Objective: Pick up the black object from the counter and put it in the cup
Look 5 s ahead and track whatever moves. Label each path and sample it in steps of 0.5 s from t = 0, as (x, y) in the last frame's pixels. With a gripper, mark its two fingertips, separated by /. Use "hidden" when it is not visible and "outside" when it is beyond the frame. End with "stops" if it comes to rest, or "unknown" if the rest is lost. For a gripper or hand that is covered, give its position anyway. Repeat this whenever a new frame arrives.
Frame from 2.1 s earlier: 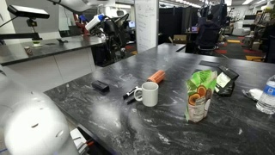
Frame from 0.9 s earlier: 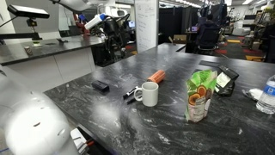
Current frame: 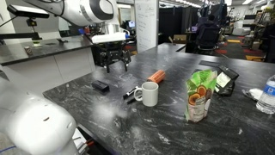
black rectangular stapler: (101, 86) (101, 86) (101, 86) (101, 86) (100, 86) (99, 85) (99, 84) (101, 84) (103, 84) (106, 80) (112, 71)
gripper: (126, 70)/(110, 72) (124, 72)/(108, 75) (122, 73)/(107, 76) (111, 83)/(97, 85) (112, 82)/(101, 86) (107, 82)/(96, 84) (107, 81)/(94, 83) (107, 81)/(95, 83) (108, 81)/(96, 84) (107, 81)/(101, 83) (112, 78)/(105, 80)

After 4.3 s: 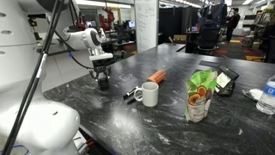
black rectangular stapler: (104, 84) (110, 75) (115, 67) (123, 58) (129, 52) (133, 56) (140, 61) (146, 64) (150, 64) stops
gripper: (108, 81)/(100, 83) (109, 81)/(102, 83) (116, 70)/(110, 72) (124, 54)/(118, 57) (131, 46)/(124, 50) (136, 50)/(129, 53) (145, 56)/(136, 57) (153, 60)/(144, 61) (156, 58)/(147, 59) stops

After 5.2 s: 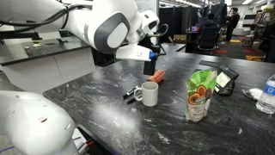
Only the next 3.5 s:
black rectangular stapler: (150, 64) (152, 73) (153, 79) (152, 81) (151, 83) (150, 85) (149, 88) (149, 90)
gripper: (156, 58)/(147, 58) (163, 66)/(155, 64) (161, 74)/(154, 71) (161, 75)/(154, 72) (160, 77)/(153, 75) (160, 78)/(153, 75) (162, 79)/(149, 74) (156, 79)/(143, 74)

